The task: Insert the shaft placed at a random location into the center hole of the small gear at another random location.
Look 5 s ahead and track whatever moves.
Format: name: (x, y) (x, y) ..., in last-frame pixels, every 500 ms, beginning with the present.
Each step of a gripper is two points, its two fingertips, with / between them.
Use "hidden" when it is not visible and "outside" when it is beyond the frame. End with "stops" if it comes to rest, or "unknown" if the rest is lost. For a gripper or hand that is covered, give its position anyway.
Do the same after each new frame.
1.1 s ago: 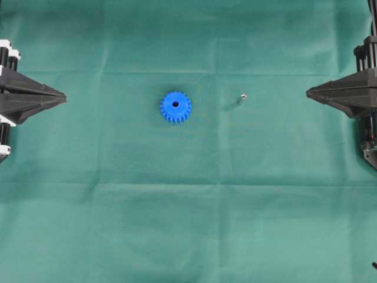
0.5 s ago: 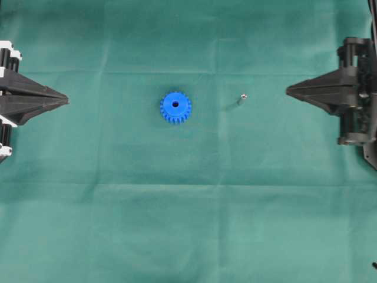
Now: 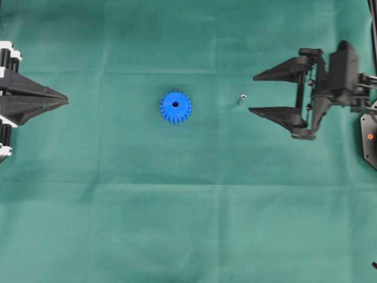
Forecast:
small metal shaft: (242, 100) (242, 99) (242, 99) (240, 100) (240, 94) (218, 93) (179, 94) (176, 98) (176, 101) (176, 104) (176, 105)
robot's right gripper: (246, 109)/(250, 74) (237, 109)/(244, 79) (235, 102)/(238, 86) (233, 99)/(234, 94) (234, 91)/(235, 86) (208, 91)/(209, 85) (171, 93)/(172, 87) (168, 96)/(168, 91) (168, 100)/(169, 95) stops

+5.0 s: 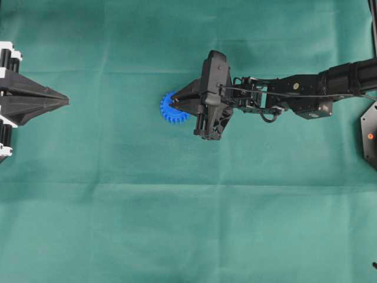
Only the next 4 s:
robot's right gripper: (168, 103)/(169, 98) (166, 116)/(171, 83) (163, 102)/(169, 68) (183, 100)/(188, 65) (223, 103)/(228, 66) (237, 102)/(241, 64) stops

